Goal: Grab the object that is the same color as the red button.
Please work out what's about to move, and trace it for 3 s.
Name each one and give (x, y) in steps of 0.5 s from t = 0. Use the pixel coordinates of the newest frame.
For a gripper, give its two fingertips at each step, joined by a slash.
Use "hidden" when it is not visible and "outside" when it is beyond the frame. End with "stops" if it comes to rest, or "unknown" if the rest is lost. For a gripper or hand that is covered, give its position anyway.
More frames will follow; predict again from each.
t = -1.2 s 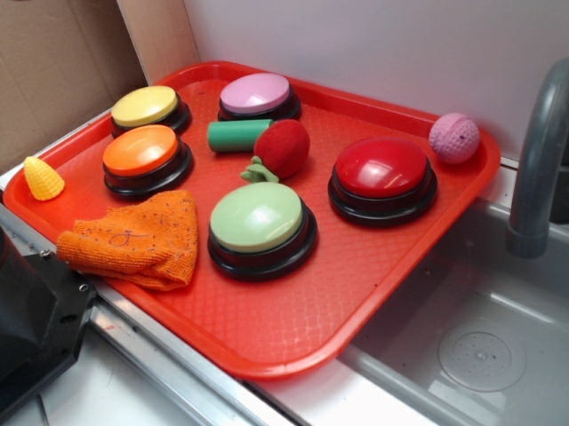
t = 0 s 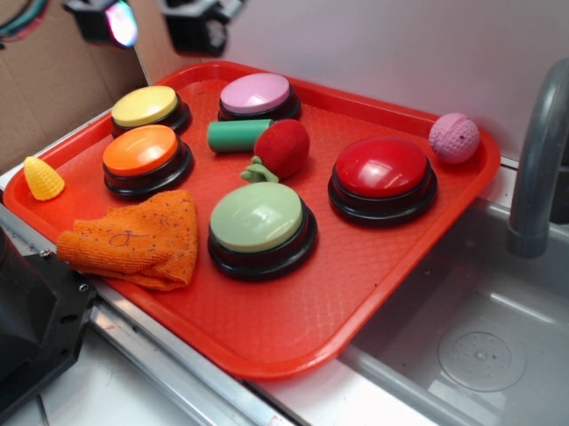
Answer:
red plush radish with green leaves: (278, 152) (278, 152) (277, 152) (276, 151) (248, 123) (164, 89) (108, 82)
robot's right gripper: (132, 53)/(203, 58) (216, 115)/(286, 116) (248, 146)/(315, 141) (260, 158)/(319, 151) (248, 139)/(293, 134) (164, 82)/(207, 85) (100, 86)/(134, 94)

